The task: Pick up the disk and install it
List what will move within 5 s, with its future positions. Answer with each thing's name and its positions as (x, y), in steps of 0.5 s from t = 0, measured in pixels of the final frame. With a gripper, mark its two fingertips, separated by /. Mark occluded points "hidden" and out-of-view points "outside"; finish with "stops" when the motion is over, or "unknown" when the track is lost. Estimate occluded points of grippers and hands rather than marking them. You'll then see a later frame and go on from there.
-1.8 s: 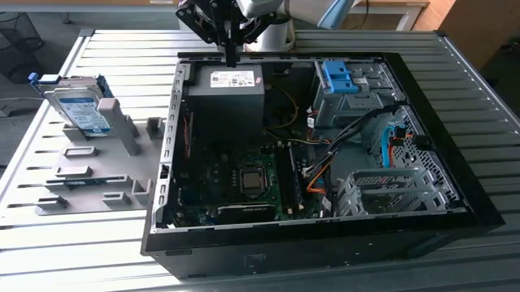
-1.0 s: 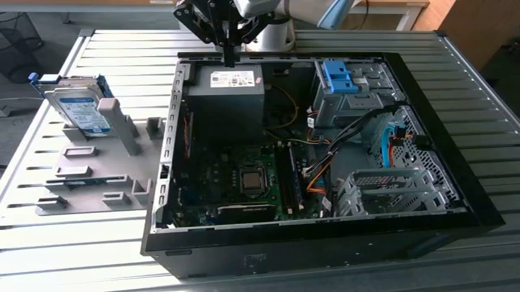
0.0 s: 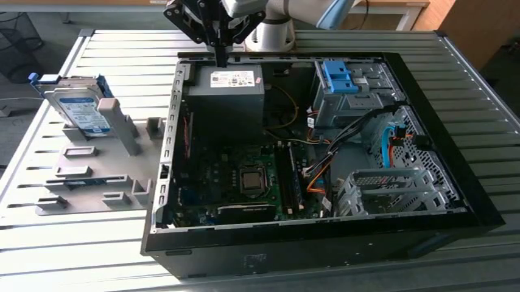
black robot gripper: (221, 67)/(224, 58) (218, 67)/(222, 59) (216, 67)/(219, 59) (213, 67)/(217, 59) (212, 67)/(215, 59) (211, 67)/(214, 59) (210, 67)/(212, 59) (208, 67)/(210, 59) (206, 67)/(208, 59) stops

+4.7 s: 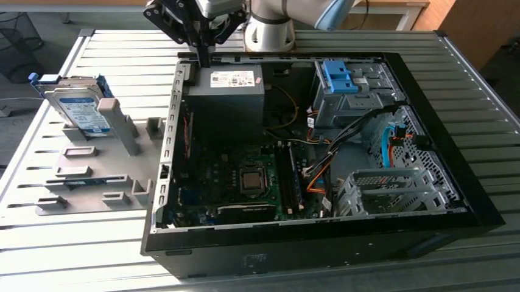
black robot gripper: (204, 67)/(206, 59) (203, 67)/(205, 59) (202, 67)/(204, 59) (201, 67)/(203, 59) (199, 67)/(202, 59) (198, 67)/(200, 60) (196, 67)/(199, 60) (195, 67)/(197, 60) stops

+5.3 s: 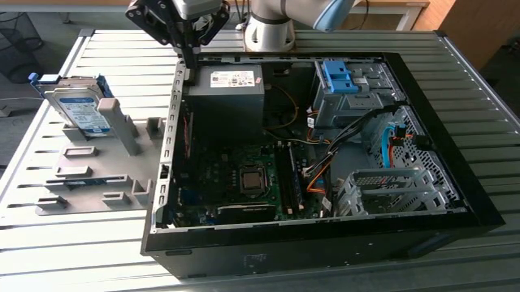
black robot gripper: (190, 68)/(193, 60) (188, 68)/(191, 60) (187, 68)/(190, 60) (185, 68)/(188, 60) (184, 68)/(186, 60) (182, 68)/(185, 61) (181, 68)/(184, 61) (179, 69)/(183, 61) (178, 69)/(181, 61) (174, 69)/(178, 61) (172, 69)/(175, 61)

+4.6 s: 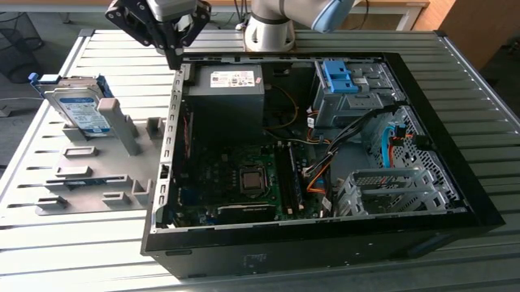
black robot gripper: (174, 69)/(177, 61) (171, 69)/(174, 61) (168, 70)/(172, 62) (166, 70)/(170, 62) (164, 70)/(168, 62) (162, 70)/(166, 62) (161, 70)/(165, 62) (160, 70)/(163, 62) (158, 71)/(161, 62) (156, 71)/(160, 63) (153, 71)/(157, 63)

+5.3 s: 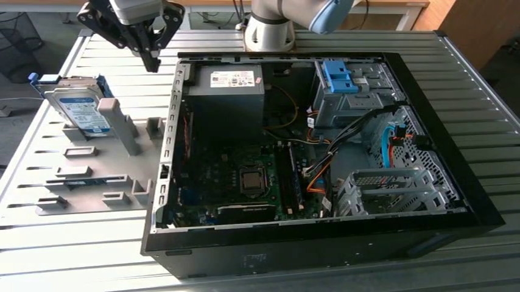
black robot gripper: (152, 71)/(156, 63) (149, 71)/(153, 63) (146, 72)/(150, 64) (143, 72)/(147, 64) (141, 72)/(145, 64) (137, 73)/(141, 64) (134, 73)/(138, 65) (130, 73)/(134, 65) (126, 74)/(130, 66) stops

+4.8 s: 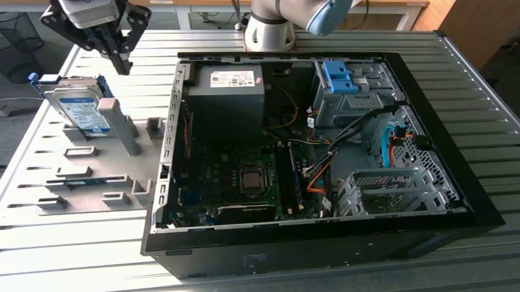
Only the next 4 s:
black robot gripper: (123, 74)/(128, 66) (123, 74)/(127, 66) (120, 74)/(124, 66) (114, 75)/(118, 67) (108, 75)/(112, 67) (103, 75)/(108, 67) stops

